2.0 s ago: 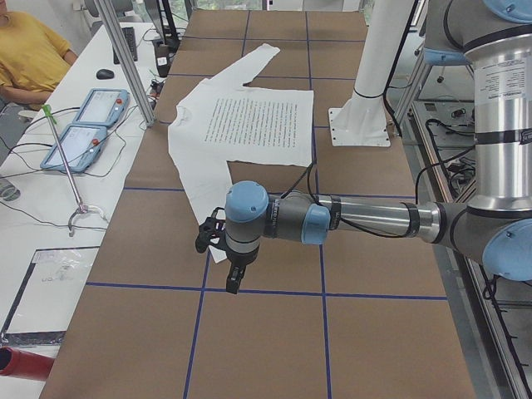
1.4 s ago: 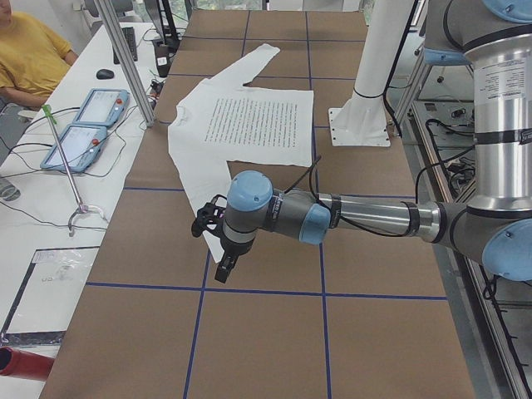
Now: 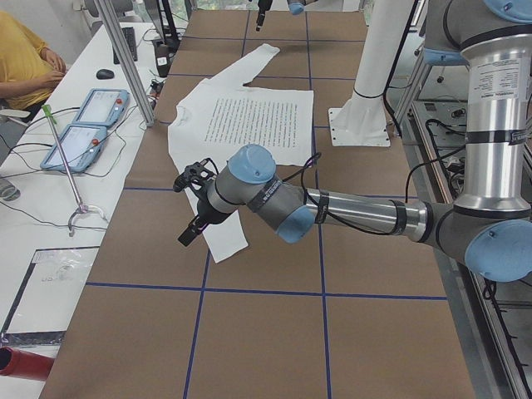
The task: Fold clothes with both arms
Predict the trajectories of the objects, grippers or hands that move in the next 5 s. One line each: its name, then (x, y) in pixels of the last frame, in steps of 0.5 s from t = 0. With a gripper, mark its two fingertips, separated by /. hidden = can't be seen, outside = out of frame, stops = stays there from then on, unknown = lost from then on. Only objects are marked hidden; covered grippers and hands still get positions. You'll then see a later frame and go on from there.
robot's left gripper: (183, 242)/(203, 220) (183, 242)/(204, 220) (184, 242)/(204, 220) (184, 242)/(204, 221) (183, 242)/(204, 220) (183, 242)/(204, 220) (183, 243)/(204, 221) (184, 246)/(204, 224) (184, 250)/(204, 227) (185, 254)/(205, 231) (186, 257)/(205, 234)
robot's right gripper: (258, 32)/(259, 25) (265, 48)/(266, 41) (271, 49)/(272, 43) (272, 51)/(272, 46) (272, 49)/(272, 48) (266, 47)/(266, 46) (240, 44)/(240, 43) (215, 56)/(215, 56) (199, 82)/(199, 82) (206, 104)/(206, 103) (209, 114)/(210, 113)

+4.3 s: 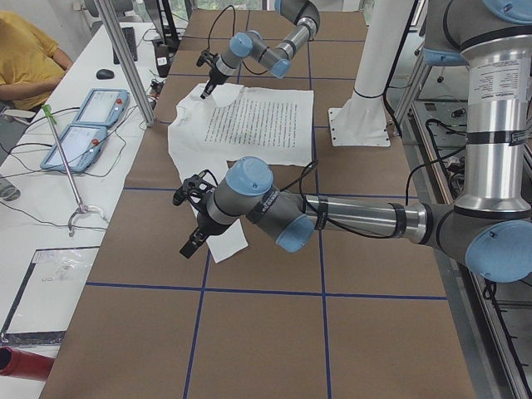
robot's left gripper: (185, 253)/(204, 230) (186, 256)/(205, 233) (186, 260)/(205, 236) (186, 262)/(205, 239) (181, 255)/(201, 232) (187, 245)/(205, 225) (205, 245)/(218, 224) (225, 252)/(237, 232) (232, 250)/(242, 235) (236, 249)/(245, 236) (237, 247)/(242, 240)
robot's right gripper: (203, 98)/(203, 97) (209, 112)/(209, 111) (212, 120)/(212, 119) (216, 126)/(217, 121) (210, 123)/(215, 110) (208, 91)/(212, 80) (225, 52)/(224, 42) (234, 41)/(233, 32) stops

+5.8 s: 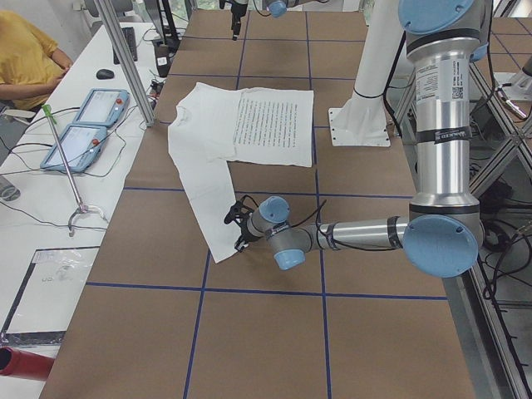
white long-sleeve printed shirt: (231, 140) (231, 140) (231, 140) (231, 140) (231, 140) (231, 139) (232, 138) (233, 135) (236, 131) (239, 127) (240, 125)
robot's left gripper: (238, 243)/(239, 241) (236, 246)/(242, 239) (238, 249)/(244, 240) (238, 249)/(245, 239) (239, 249)/(245, 240) (241, 241)/(241, 241) (234, 220)/(235, 220) (212, 184)/(212, 184) (194, 134)/(194, 134) (200, 92)/(200, 92) (228, 93)/(228, 92)

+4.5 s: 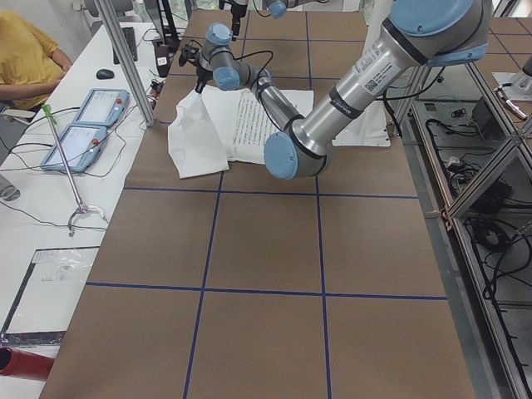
robot's left gripper: (199, 93)/(199, 93) (227, 92)/(227, 92) (246, 88)/(246, 88) (248, 85)/(251, 78) (229, 102)/(240, 89) (196, 136)/(213, 126) (187, 148)/(206, 139) (187, 149)/(206, 139) (187, 149)/(206, 139) stops
robot's right gripper: (234, 42)/(234, 32) (234, 42)/(234, 32) (234, 42)/(234, 32) (234, 42)/(234, 33) (230, 57)/(230, 47) (227, 84)/(227, 72) (238, 105)/(237, 90) (245, 113)/(242, 99) (248, 115)/(245, 103) (249, 114)/(247, 105) (243, 105)/(243, 105)

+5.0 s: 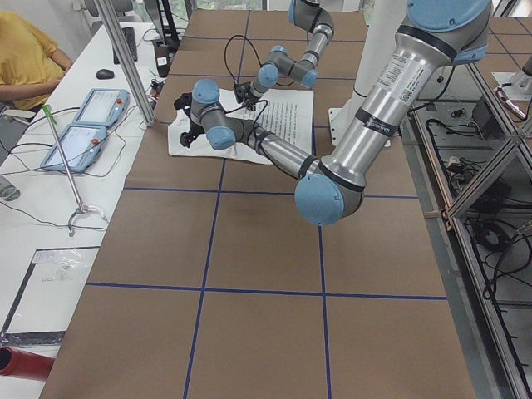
robot's left gripper: (189, 146)/(207, 135) (189, 145)/(207, 133) (190, 144)/(207, 132) (192, 145)/(210, 133) (228, 150)/(240, 134) (270, 157)/(275, 139) (293, 165)/(294, 148) (303, 167)/(305, 152) (306, 167)/(307, 157) (306, 166)/(307, 159) (306, 160)/(306, 159)
robot's right gripper: (242, 104)/(242, 104) (232, 88)/(232, 88) (233, 91)/(231, 83) (236, 86)/(232, 72) (259, 74)/(258, 64) (287, 79)/(288, 70) (294, 83)/(295, 74) stops

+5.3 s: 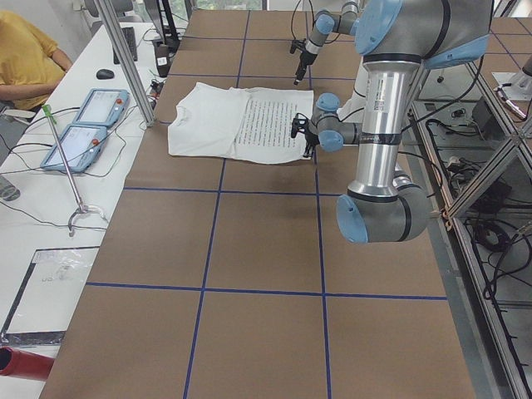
white long-sleeve printed shirt: (240, 123) (240, 123) (239, 123) (239, 123) (239, 122) (244, 120) (250, 116) (250, 114) (243, 115) (239, 116) (238, 117)
robot's left gripper: (305, 155)/(305, 155) (300, 150)/(301, 150) (299, 148)/(299, 148) (299, 147)/(299, 147) (299, 147)/(299, 147) (299, 144)/(299, 143) (315, 112)/(315, 111) (298, 104)/(298, 104) (262, 114)/(262, 114) (243, 123)/(243, 123) (224, 125)/(224, 125)
robot's right gripper: (297, 86)/(299, 77) (305, 90)/(308, 82) (308, 92)/(310, 87) (310, 94)/(311, 89) (311, 94)/(311, 92) (310, 88)/(310, 87) (319, 54)/(319, 54) (302, 48)/(302, 48) (265, 40)/(265, 40) (243, 48)/(243, 48) (229, 66)/(229, 65)

